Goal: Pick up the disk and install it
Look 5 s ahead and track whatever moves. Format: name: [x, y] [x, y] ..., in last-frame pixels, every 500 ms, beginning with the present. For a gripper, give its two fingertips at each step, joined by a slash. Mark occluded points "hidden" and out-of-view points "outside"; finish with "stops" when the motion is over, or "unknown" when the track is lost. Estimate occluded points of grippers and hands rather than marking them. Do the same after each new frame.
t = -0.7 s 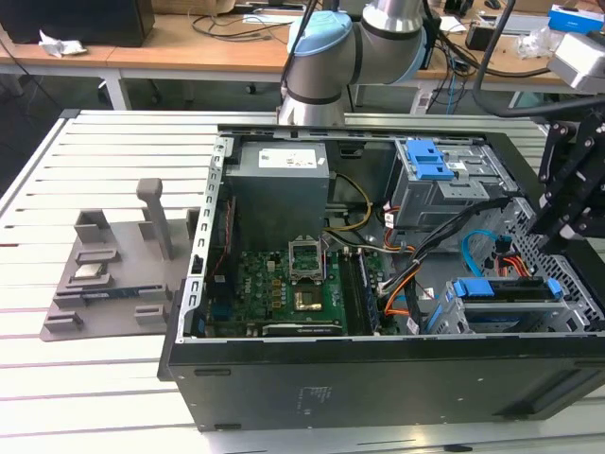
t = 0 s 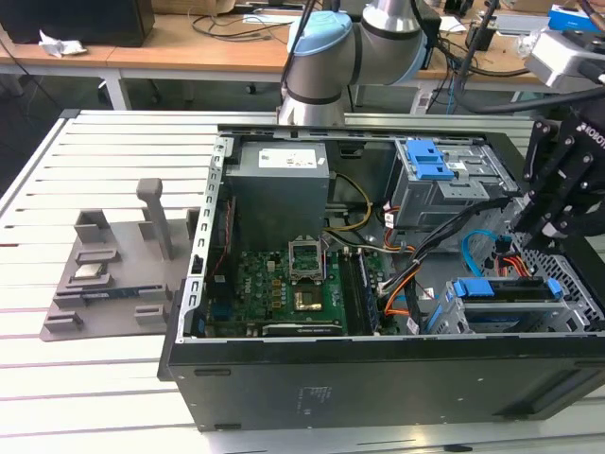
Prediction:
gripper: [527, 227]/[537, 242] [512, 227]/[521, 241] [501, 232]/[510, 246] [500, 232]/[509, 246] [503, 237]/[506, 241] [503, 237]/[506, 241] [506, 242]/[509, 246] [508, 247]/[510, 251] [513, 250]/[515, 254] [513, 253]/[516, 258] [512, 257]/[515, 262]

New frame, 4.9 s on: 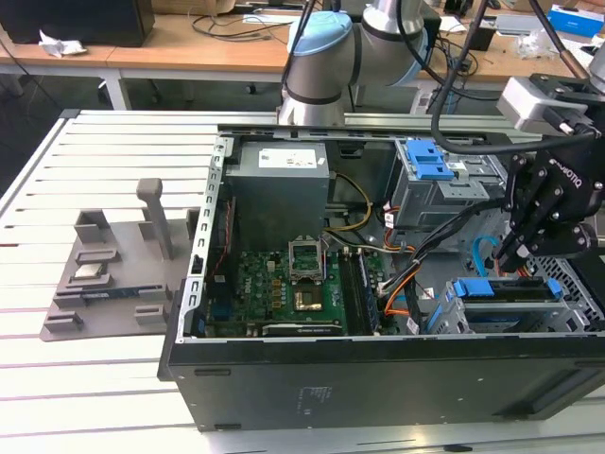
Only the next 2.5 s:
gripper: [512, 256]/[515, 261] [511, 260]/[514, 265] [513, 273]/[516, 278] [512, 270]/[518, 280] [517, 258]/[523, 267] [527, 246]/[528, 247]

